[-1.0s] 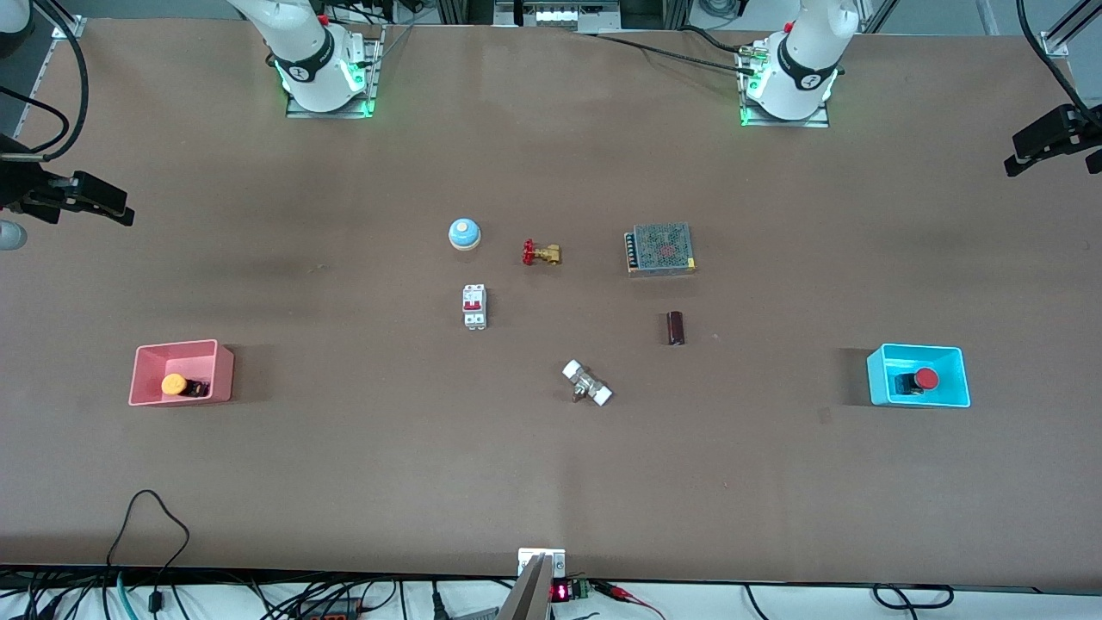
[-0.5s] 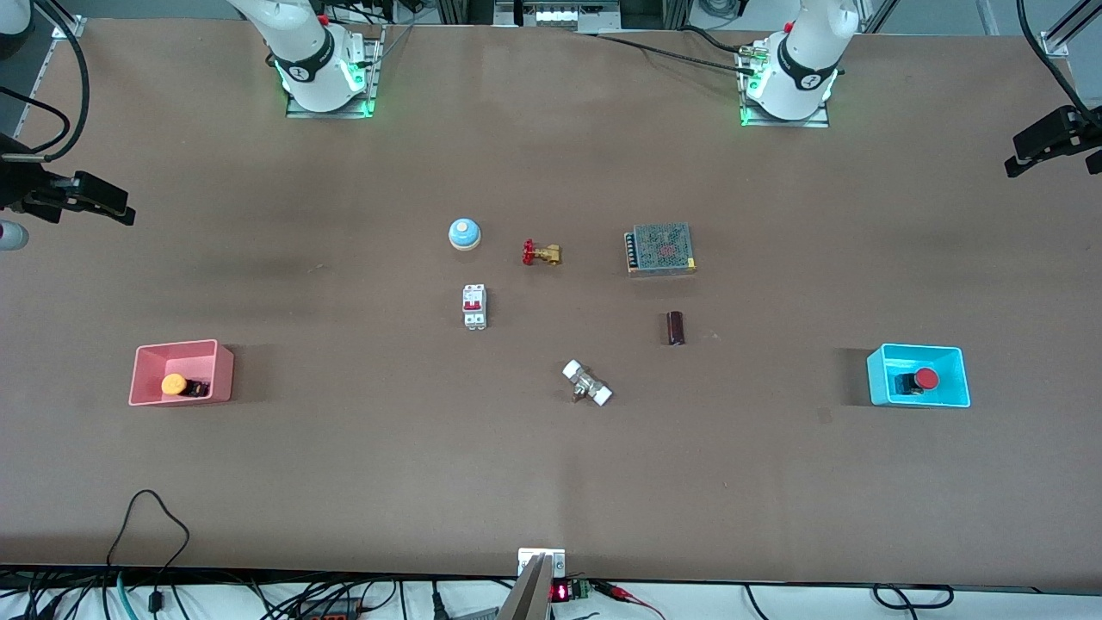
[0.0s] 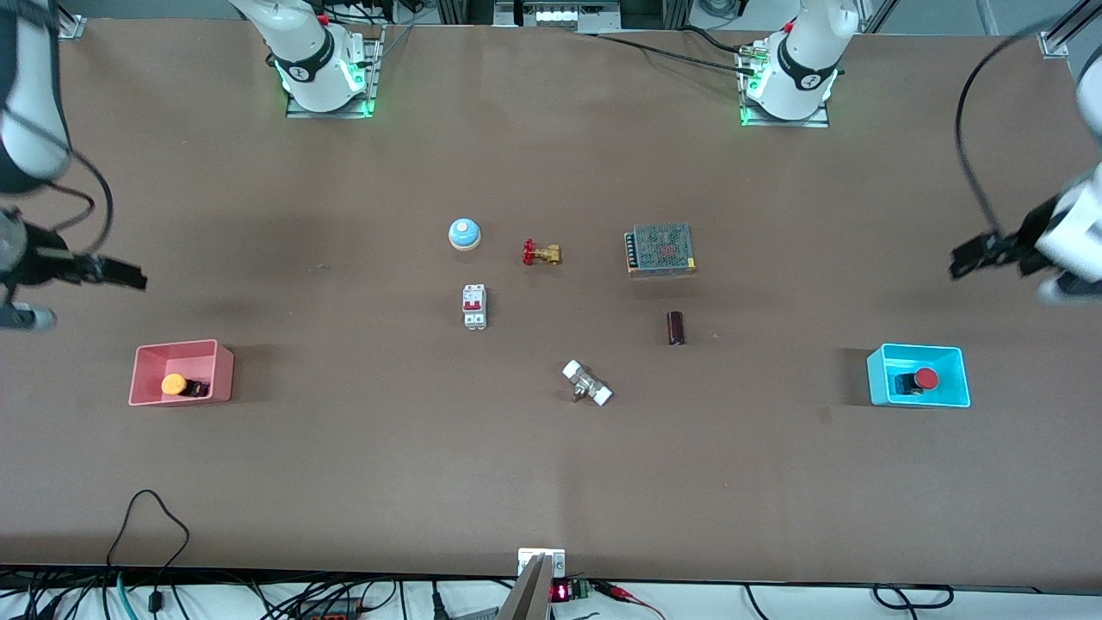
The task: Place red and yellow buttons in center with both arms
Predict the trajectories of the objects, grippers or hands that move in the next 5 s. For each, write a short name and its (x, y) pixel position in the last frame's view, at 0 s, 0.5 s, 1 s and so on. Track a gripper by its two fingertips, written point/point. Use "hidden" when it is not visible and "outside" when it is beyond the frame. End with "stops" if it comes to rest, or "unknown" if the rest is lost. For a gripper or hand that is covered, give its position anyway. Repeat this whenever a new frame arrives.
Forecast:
yellow push button: (182, 386) (182, 386) (182, 386) (182, 386) (182, 386) (182, 386) (182, 386) (181, 386) (139, 364) (249, 359) (330, 353)
red push button: (921, 381) (921, 381) (921, 381) (921, 381) (921, 381) (921, 381) (921, 381) (921, 381) (948, 381) (856, 364) (769, 336)
robot's left gripper: (955, 274)/(1018, 271) (904, 347)/(954, 348) (911, 375)/(960, 378) (904, 380)/(952, 384) (905, 382)/(952, 385) (896, 383)/(942, 385) (892, 385)/(933, 387) (904, 388)/(920, 389) (937, 384)/(955, 386) (843, 372)/(861, 372) (742, 338)/(759, 336)
robot's right gripper: (82, 278)/(141, 283) (138, 343)/(187, 348) (141, 361)/(191, 365) (150, 373)/(200, 375) (152, 380)/(200, 382) (158, 383)/(197, 385) (169, 385)/(191, 386) (172, 384)/(191, 385) (129, 362)/(151, 363) (240, 362)/(260, 360) (339, 350)/(358, 349)

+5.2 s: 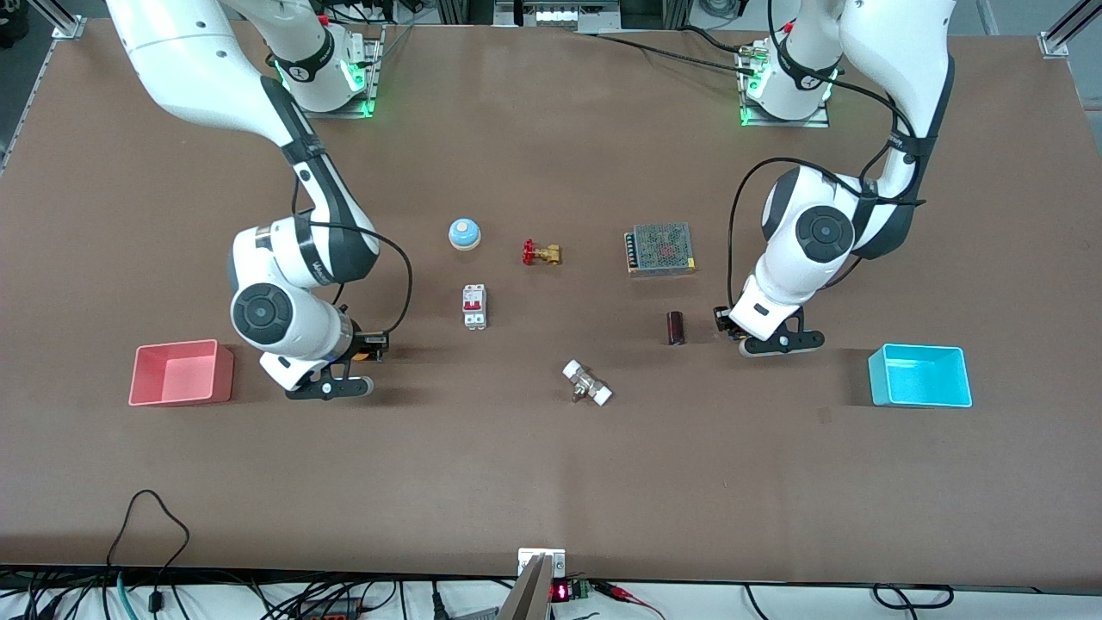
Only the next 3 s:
robot's left gripper: (729, 332)/(746, 330) (721, 337)/(737, 336) (717, 338)/(734, 336) (709, 335)/(725, 334) (699, 336)/(737, 333) (721, 343)/(769, 337) (827, 332)/(883, 330)
robot's right gripper: (353, 351)/(371, 350) (374, 350)/(391, 349) (368, 351)/(399, 350) (339, 354)/(389, 354) (263, 320)/(322, 324) (205, 289)/(267, 297) (66, 254)/(135, 261)

